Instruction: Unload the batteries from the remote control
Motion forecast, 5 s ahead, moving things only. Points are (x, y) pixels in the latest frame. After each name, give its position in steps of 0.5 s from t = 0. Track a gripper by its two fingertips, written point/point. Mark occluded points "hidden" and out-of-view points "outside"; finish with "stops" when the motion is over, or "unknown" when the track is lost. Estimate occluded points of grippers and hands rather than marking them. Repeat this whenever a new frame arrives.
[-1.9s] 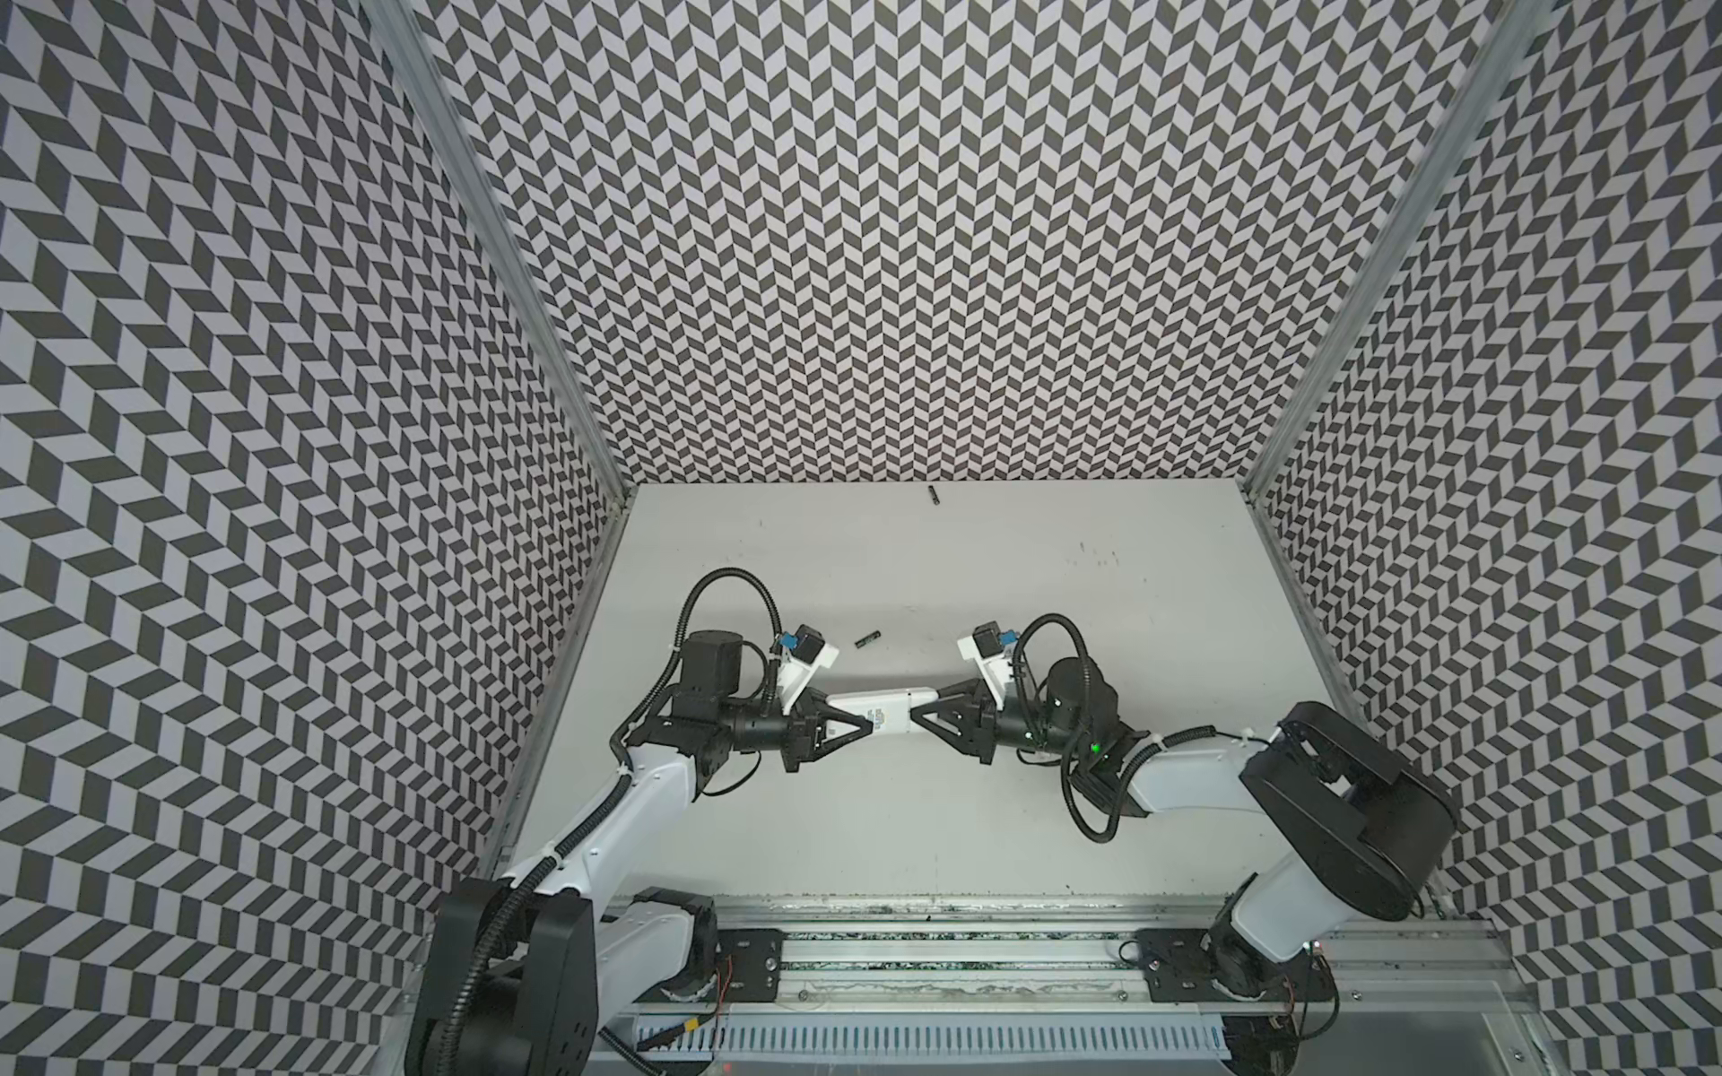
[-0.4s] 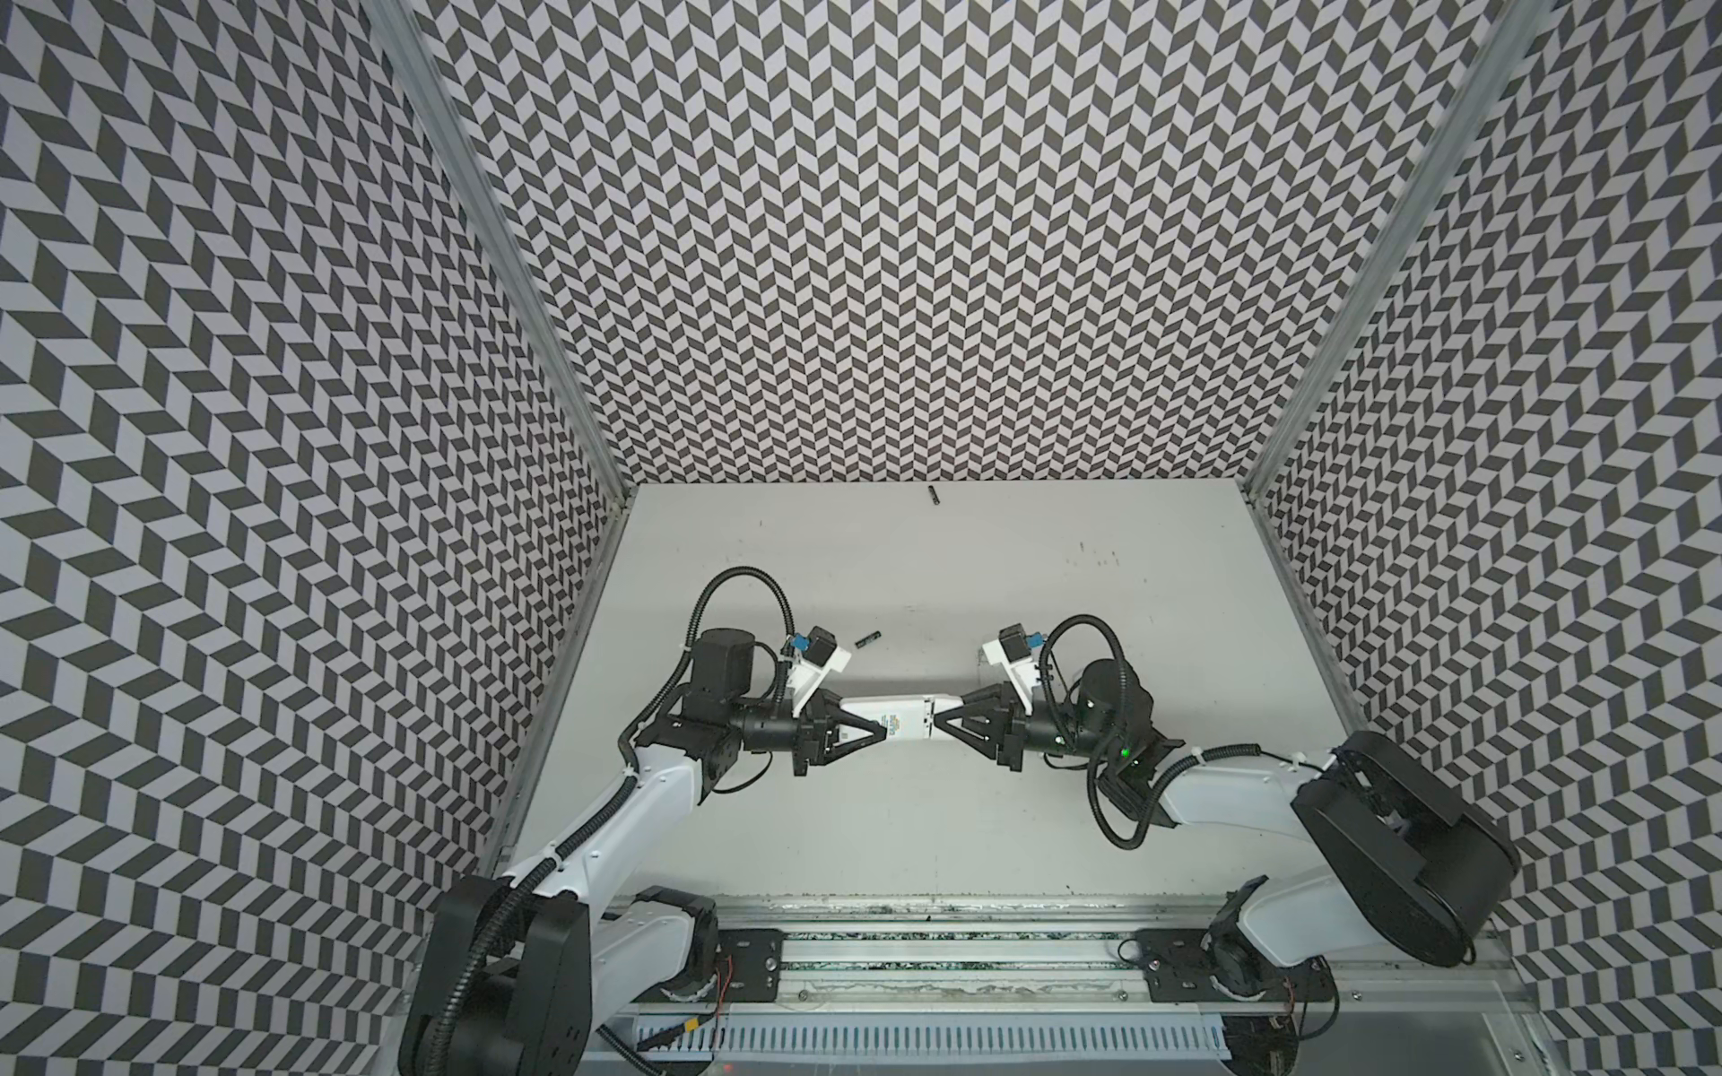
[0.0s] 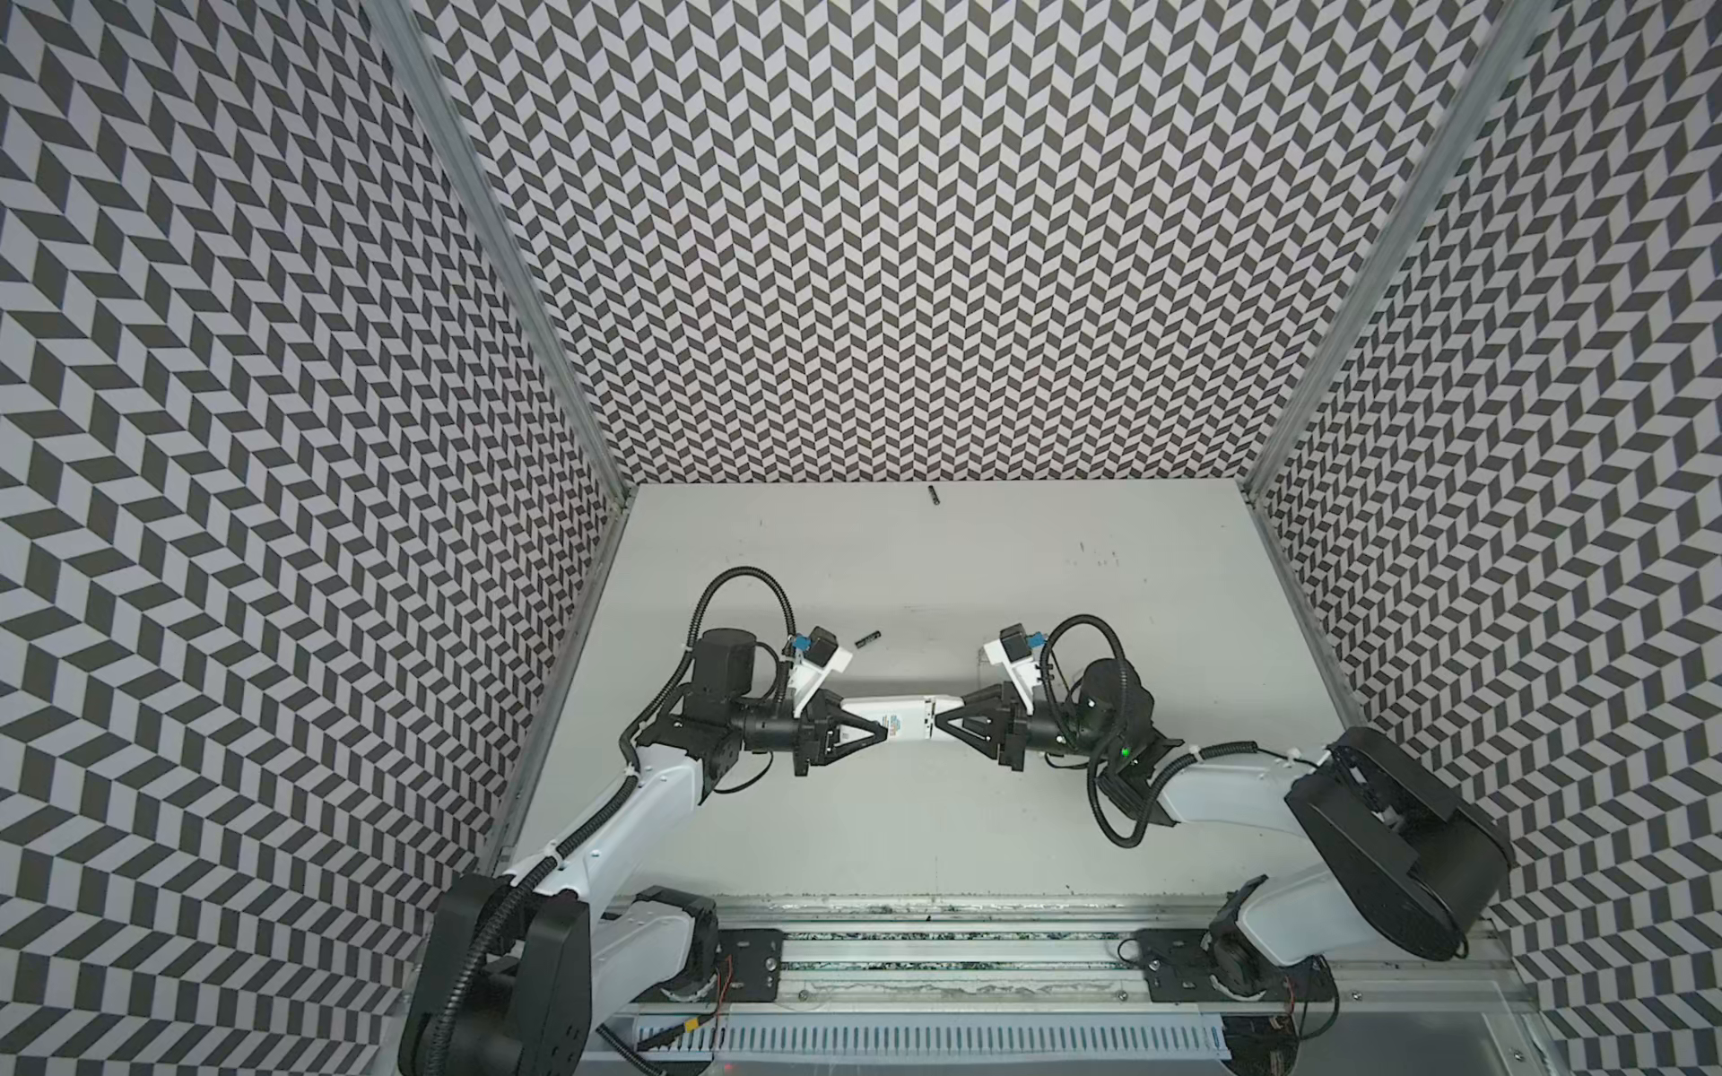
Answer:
white remote control: (891, 718) (888, 714) (874, 691) (872, 691) (872, 691) (870, 692) (865, 695) (863, 695) (860, 699) (859, 716) (858, 719)
small white battery cover: (931, 718) (927, 713) (909, 686) (907, 686) (907, 686) (914, 685) (928, 683) hidden hidden hidden hidden
left gripper: (885, 726)/(885, 737) (881, 722)/(881, 733) (858, 702)/(858, 713) (858, 702)/(858, 713) (858, 702)/(858, 713) (859, 703)/(859, 714) (861, 706)/(861, 717) (860, 704)/(860, 715) (859, 707)/(859, 717) stops
right gripper: (934, 713)/(934, 721) (939, 710)/(939, 717) (966, 694)/(966, 699) (946, 685)/(938, 701) (917, 675)/(901, 702) (907, 686)/(905, 698) (937, 671)/(934, 679) (986, 647)/(987, 657) (1026, 665)/(1030, 679) (1042, 707)/(1042, 722) (1030, 723)/(1039, 739)

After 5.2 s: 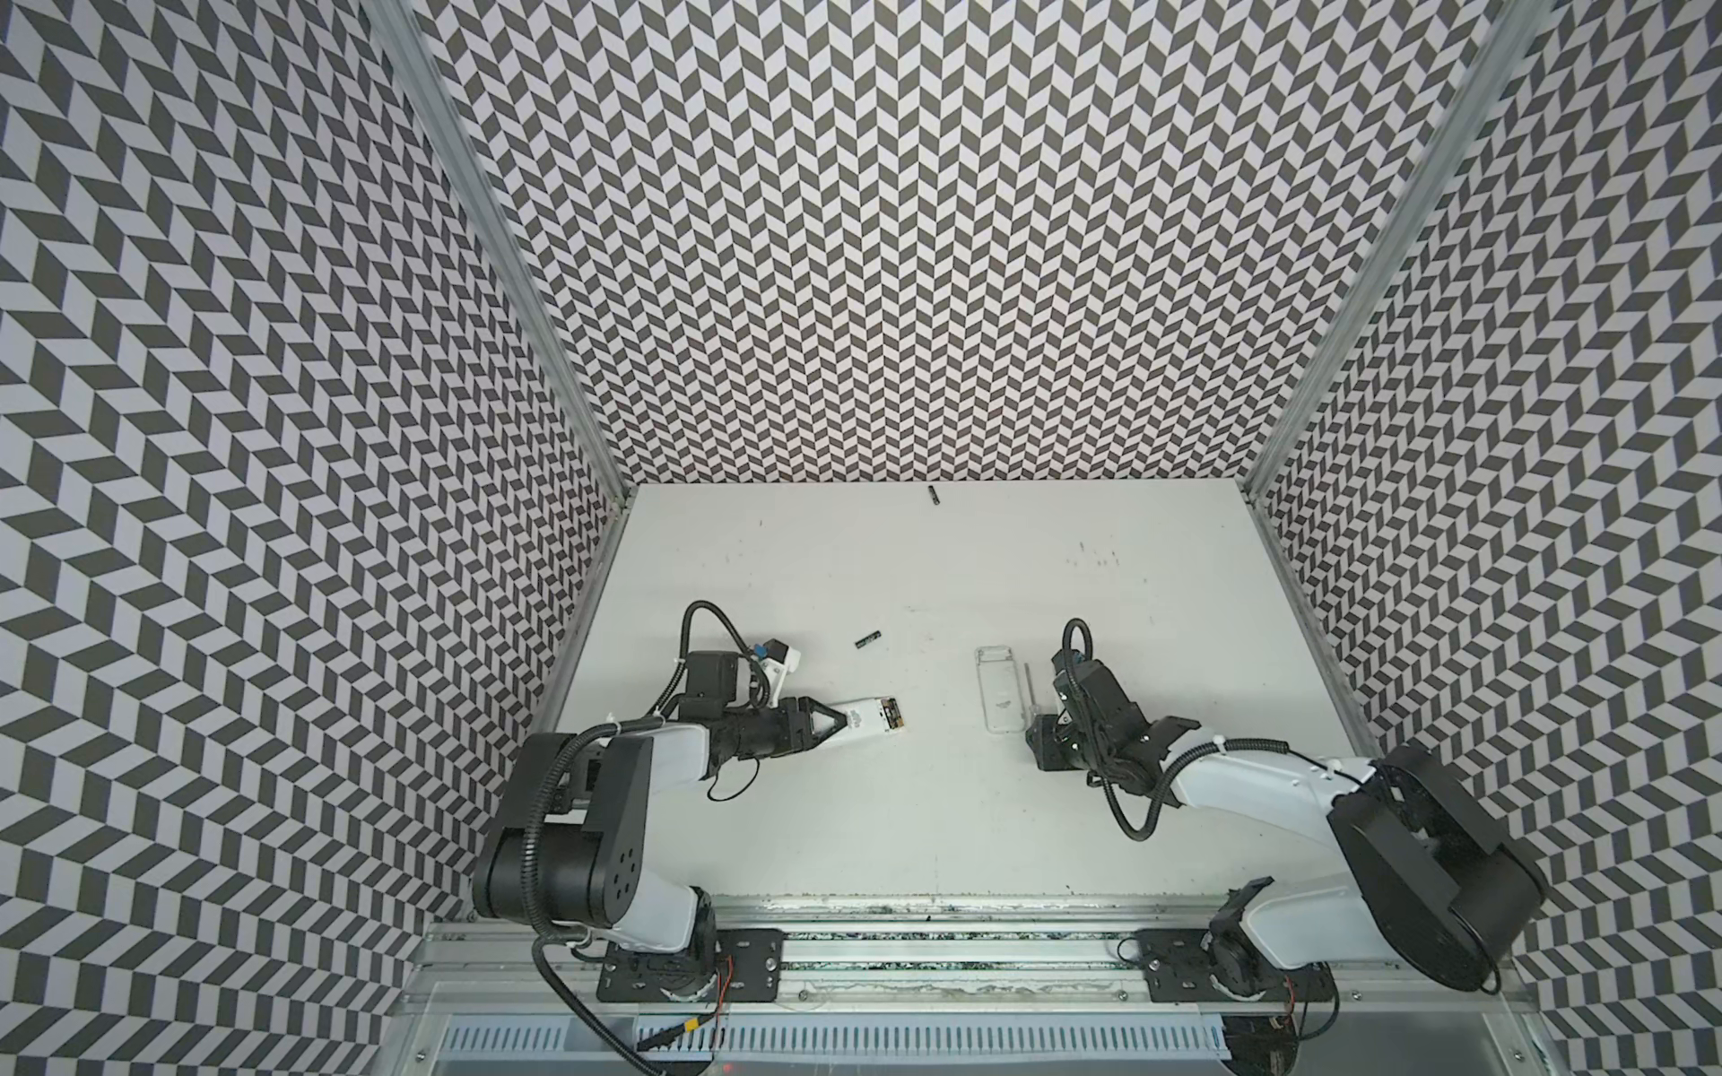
clear-handled screwdriver: (1036, 710) (1033, 707) (991, 695) (948, 683) (917, 705) (899, 741) (894, 745) (895, 747) (872, 705) (871, 666) (881, 675)
left gripper: (848, 716)/(848, 724) (831, 691)/(815, 718) (811, 676)/(815, 701) (791, 660)/(815, 685) (800, 664)/(823, 691) (841, 695)/(851, 725) (864, 718)/(865, 730) (864, 721)/(864, 729) (840, 684)/(840, 690) (834, 648)/(834, 653) (846, 658)/(846, 665)
right gripper: (1025, 729)/(1039, 745) (1030, 737)/(1041, 745) (995, 718)/(999, 727) (959, 699)/(956, 709) (932, 713)/(927, 724) (915, 745)/(911, 756) (908, 751)/(905, 761) (918, 735)/(908, 763) (955, 686)/(929, 730) (966, 670)/(952, 702) (914, 674)/(910, 691)

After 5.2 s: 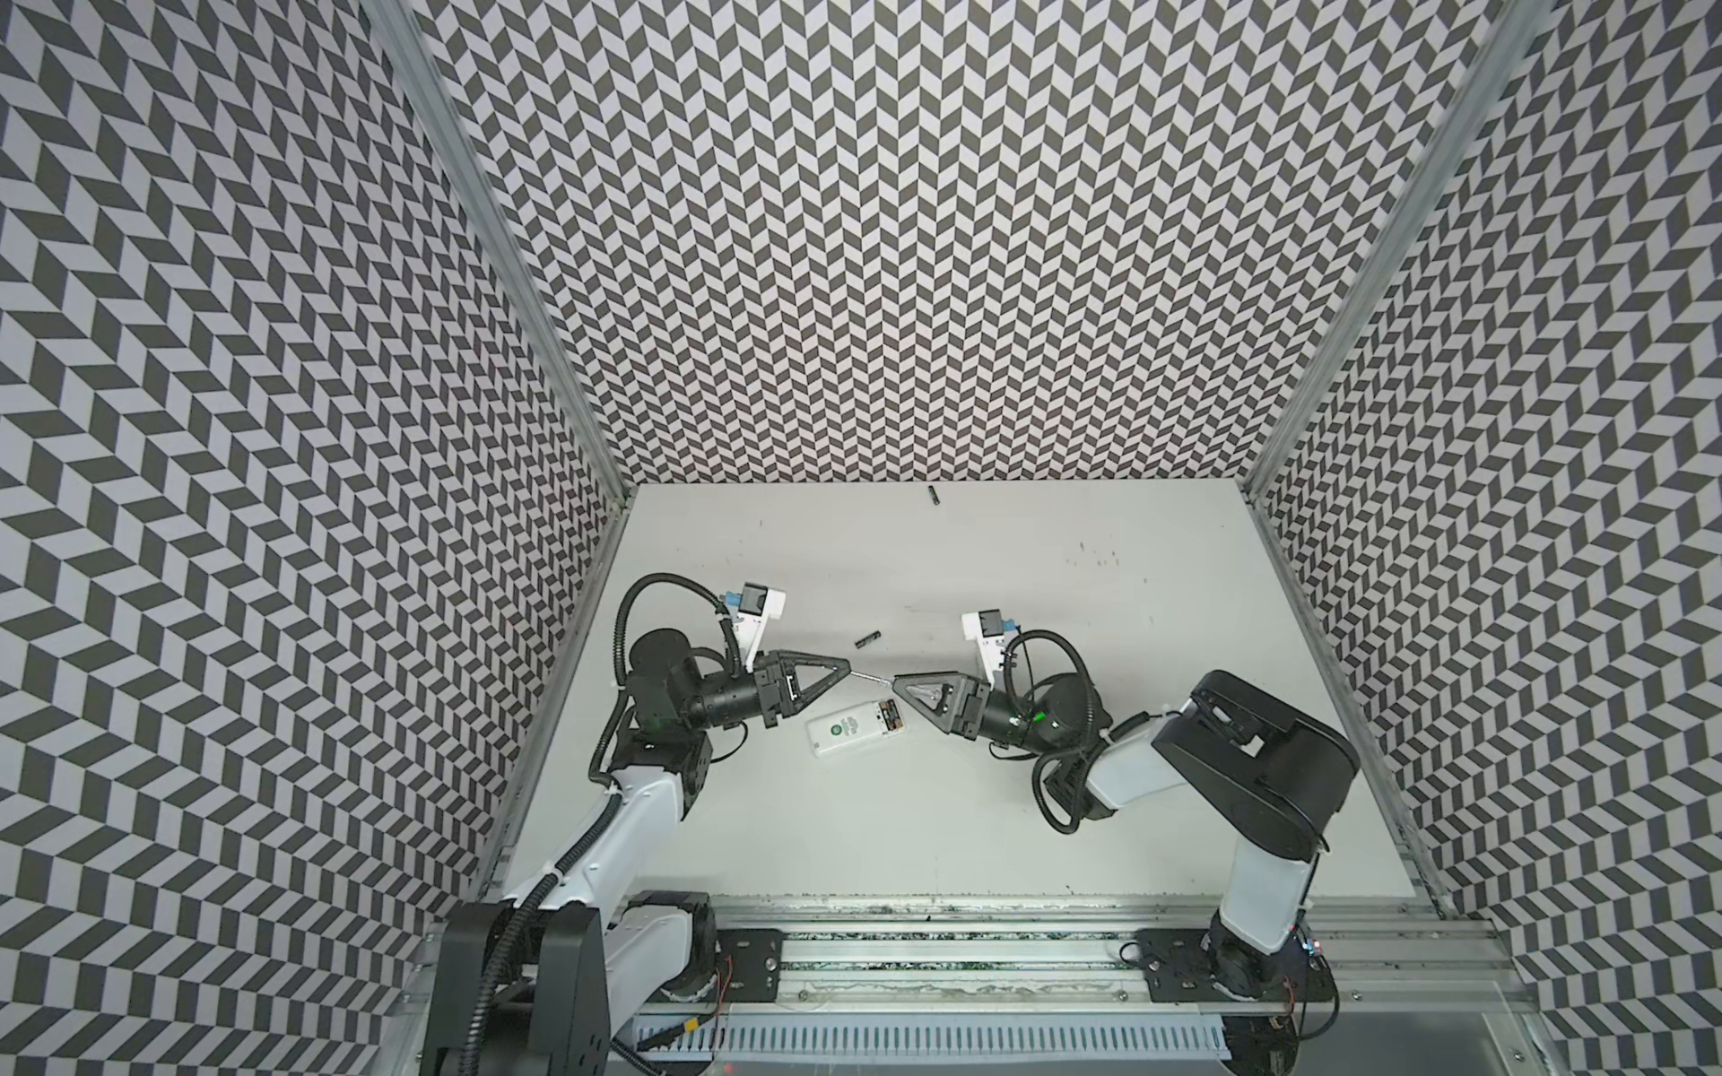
white remote control: (856, 724) (856, 724) (856, 724) (856, 724) (856, 724) (857, 730) (860, 751) (866, 798) stops
clear-handled screwdriver: (885, 678) (883, 678) (923, 683) (973, 643) (979, 647) (979, 681) (977, 714) (961, 775) (950, 814) stops
black AAA battery: (896, 713) (896, 713) (896, 713) (896, 713) (896, 713) (896, 719) (896, 741) (904, 788) stops
black AAA battery: (888, 716) (888, 716) (888, 716) (888, 716) (888, 716) (888, 721) (888, 743) (896, 790) stops
left gripper: (850, 662)/(850, 670) (850, 662)/(850, 670) (818, 627)/(845, 648) (821, 672)/(852, 686) (835, 710)/(857, 730) (841, 718)/(860, 758) (849, 738)/(865, 776) (856, 782)/(872, 823) stops
right gripper: (893, 675)/(893, 686) (874, 672)/(874, 681) (928, 681)/(928, 689) (981, 642)/(978, 652) (985, 647)/(982, 657) (981, 681)/(978, 689) (977, 712)/(972, 720) (963, 775)/(958, 783) (952, 812)/(947, 820) stops

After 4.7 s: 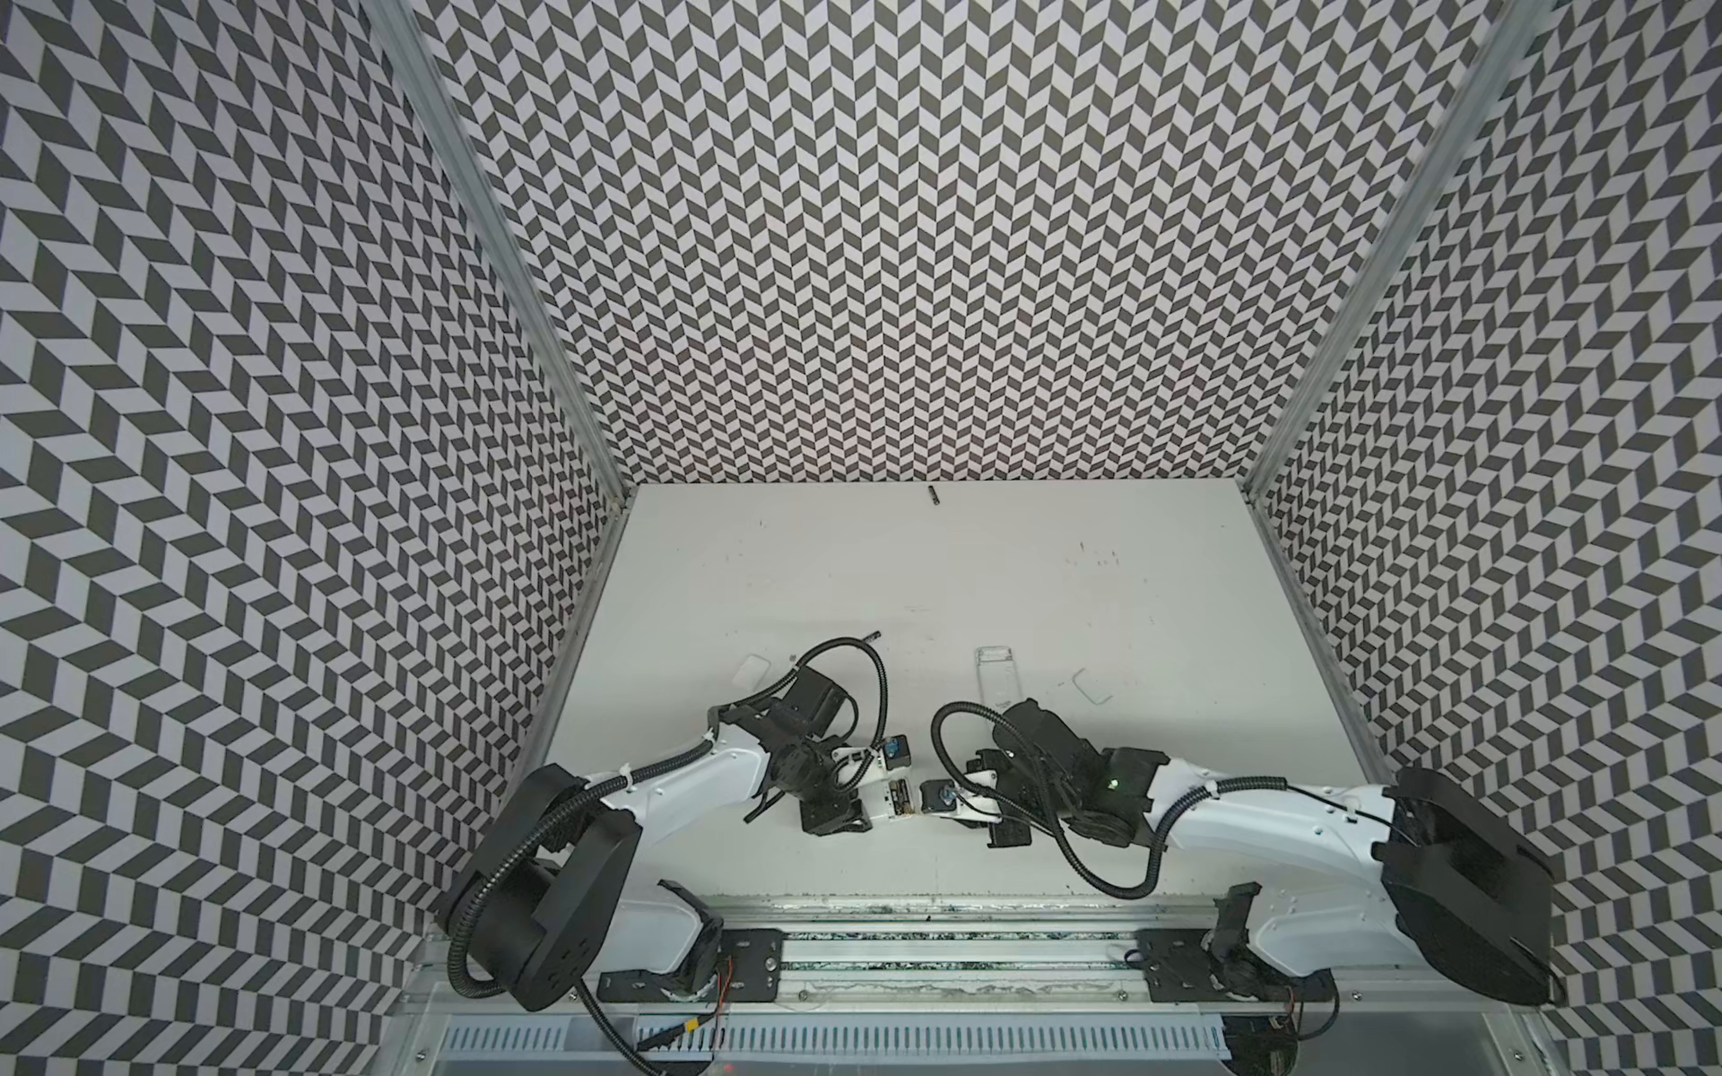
clear-handled screwdriver: (944, 812) (942, 816) (939, 820) (939, 815) (939, 810) (940, 802) (944, 796) (947, 798) (947, 806) (944, 771) (934, 751)
black AAA battery: (904, 796) (904, 794) (904, 791) (906, 791) (907, 787) (912, 775) stops
right gripper: (950, 812)/(947, 820) (947, 816)/(944, 824) (944, 820)/(942, 829) (944, 815)/(942, 823) (944, 810)/(942, 818) (946, 802)/(943, 810) (950, 795)/(947, 803) (952, 795)/(950, 803) (955, 805)/(952, 813) (948, 768)/(946, 776) (935, 744)/(934, 752)

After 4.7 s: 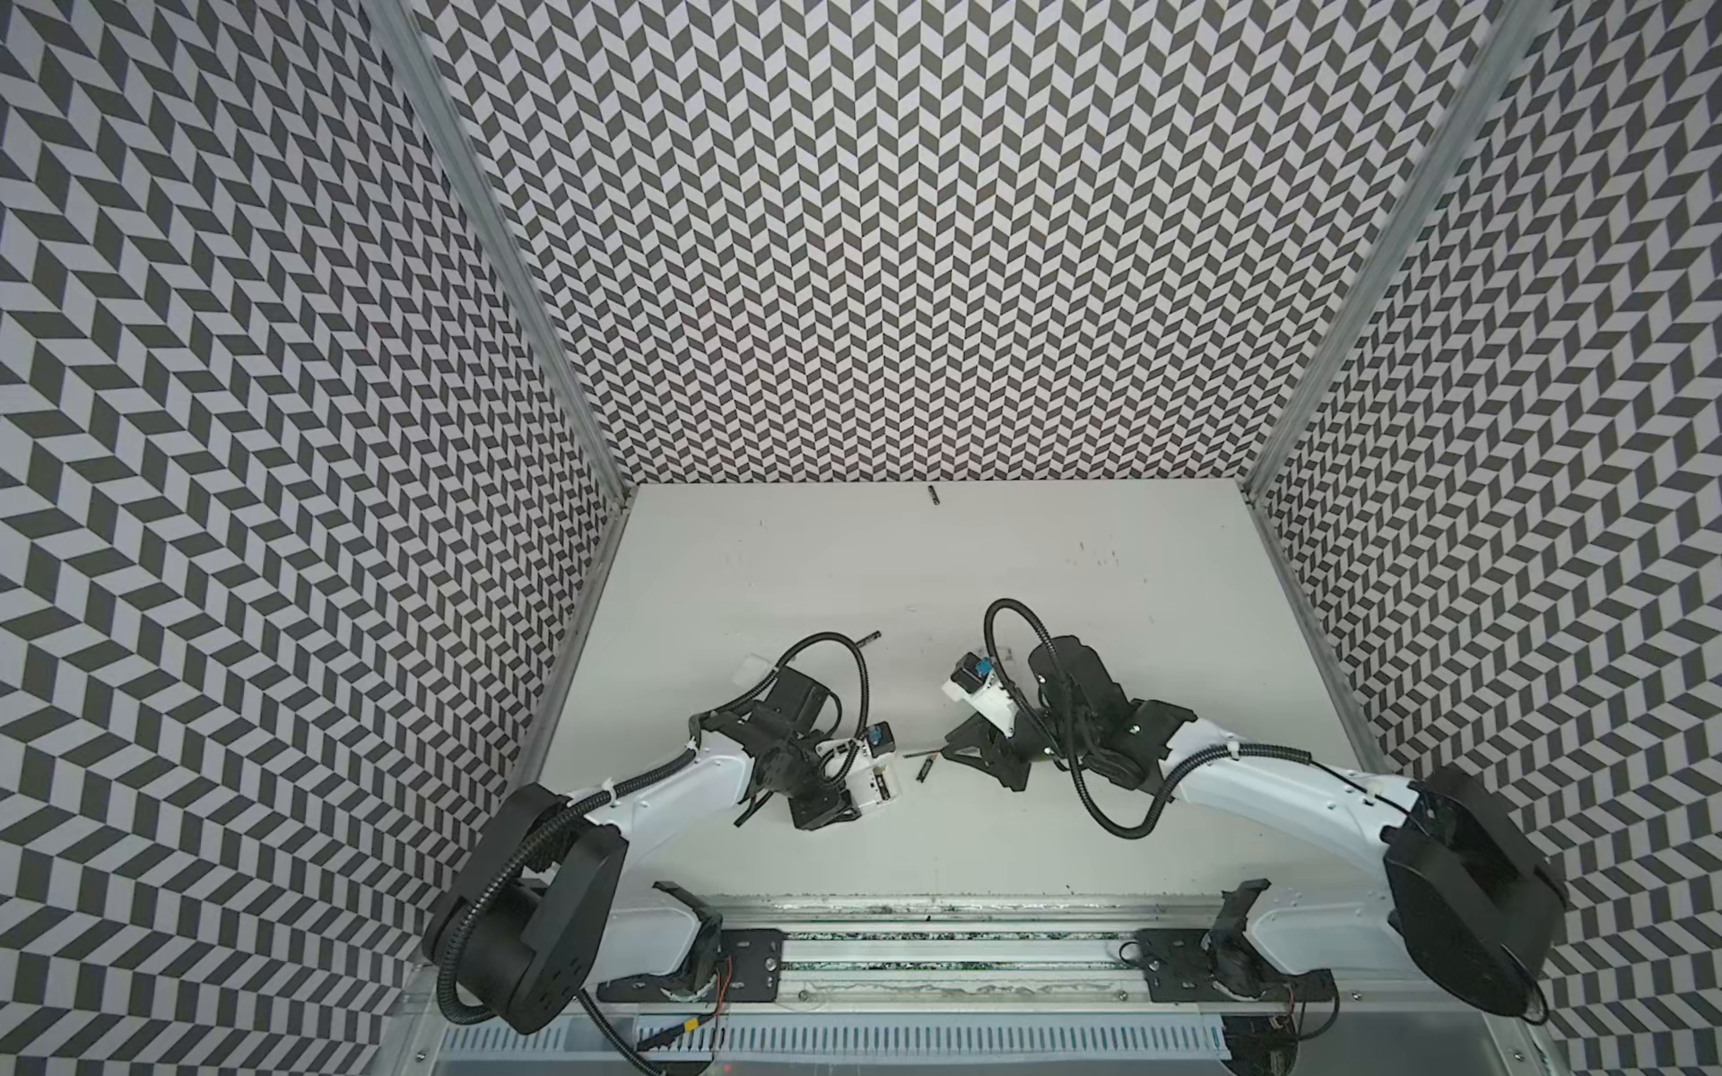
clear-handled screwdriver: (942, 751) (928, 751) (921, 753) (917, 756) (913, 760) (948, 720) (999, 663) (1017, 678) stops
black AAA battery: (880, 785) (878, 781) (864, 755) (843, 714) (822, 673) hidden hidden hidden hidden hidden (611, 573)
left gripper: (845, 775)/(858, 818) (845, 773)/(858, 816) (845, 771)/(858, 815) (845, 771)/(858, 814) (845, 770)/(858, 813) (835, 704)/(853, 728) (811, 610)/(834, 609) (671, 564)/(679, 586) (664, 555)/(667, 578) (664, 547)/(667, 569) (636, 531)/(639, 555)
right gripper: (944, 745)/(942, 753) (926, 743)/(928, 751) (918, 744)/(921, 752) (914, 747)/(917, 755) (911, 750)/(913, 758) (944, 711)/(946, 719) (994, 658)/(994, 666) (1015, 675)/(1015, 683) stops

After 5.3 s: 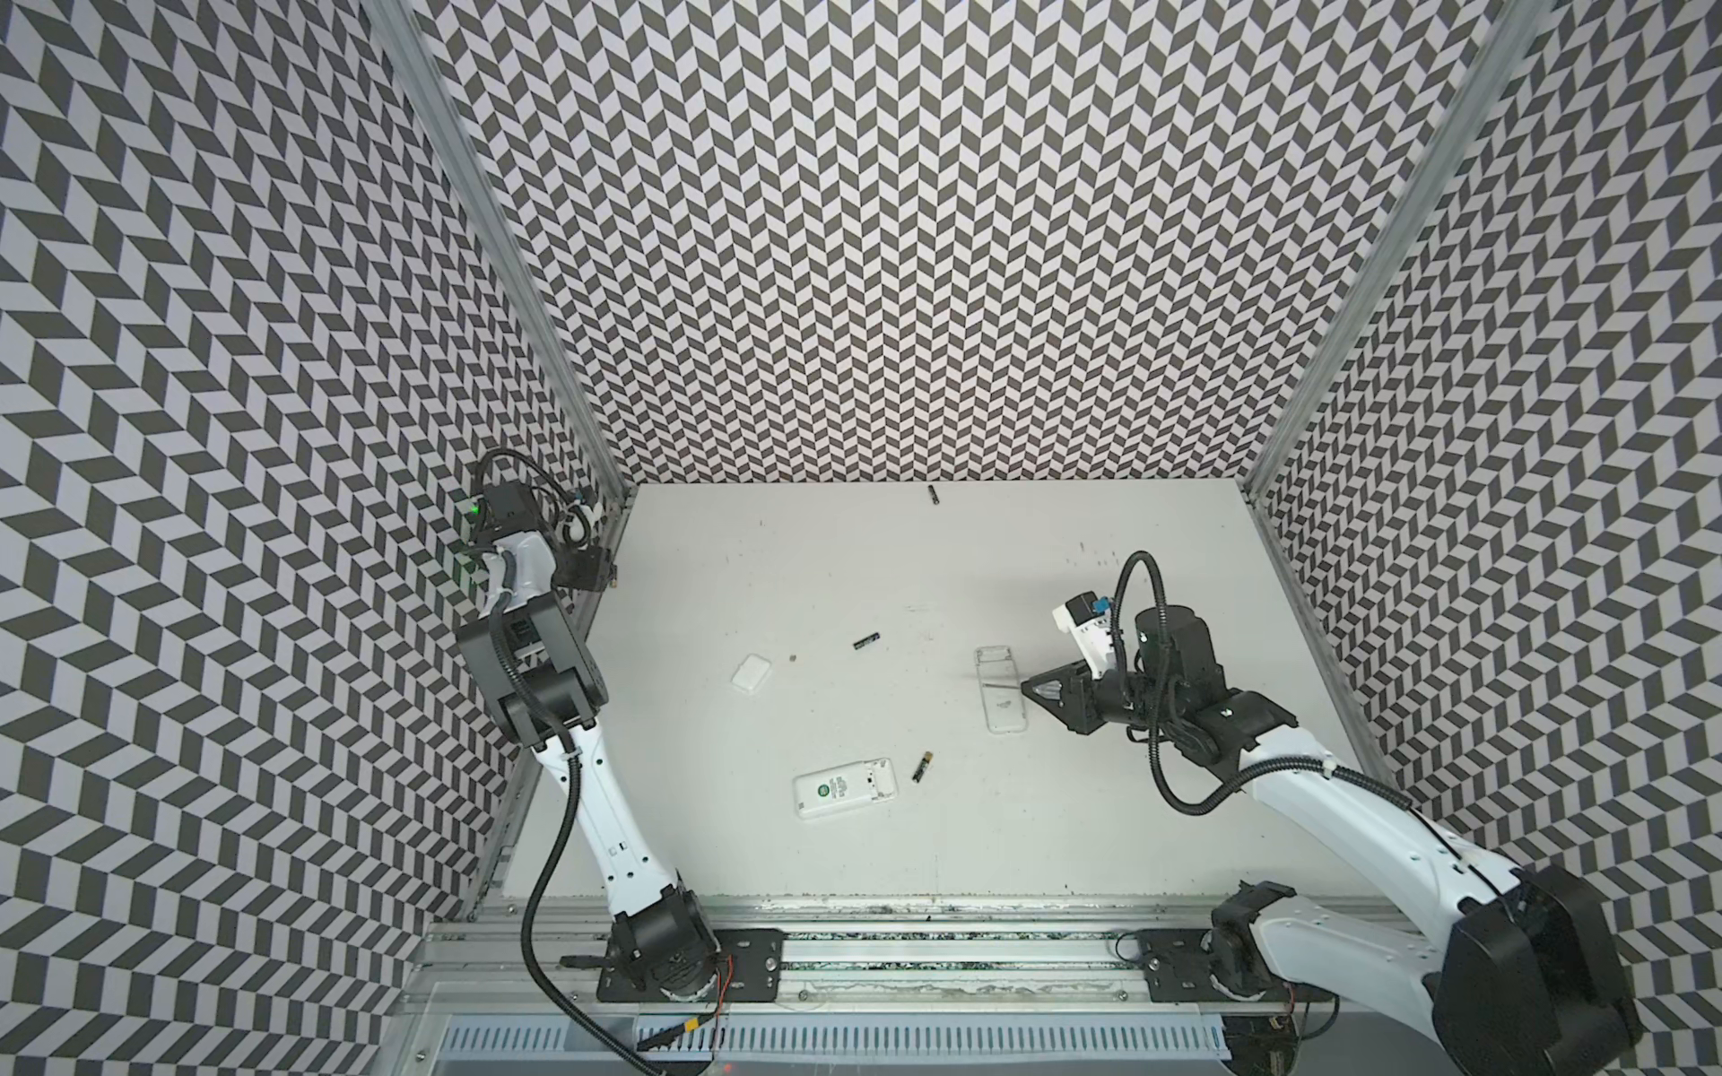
clear-handled screwdriver: (1020, 686) (1020, 688) (1020, 689) (1023, 687) (1038, 684) (1054, 677) (1073, 669) (1078, 676) (1056, 695) (1036, 717) (1042, 723)
left gripper: (608, 557)/(611, 581) (624, 557)/(624, 581) (625, 561)/(625, 583) (644, 575)/(642, 589) (738, 586)/(737, 597) (826, 634)/(826, 645) (878, 678)/(880, 690) (826, 642)/(814, 673) (787, 639)/(771, 689) (772, 631)/(761, 691) (770, 643)/(761, 707)
right gripper: (1020, 683)/(1020, 691) (1020, 683)/(1020, 691) (1020, 683)/(1020, 691) (1023, 681)/(1023, 690) (1034, 681)/(1034, 689) (1046, 673)/(1046, 681) (1062, 663)/(1062, 671) (1066, 671)/(1066, 679) (1056, 677)/(1066, 705) (1058, 664)/(1069, 704) (1078, 622)/(1073, 669)

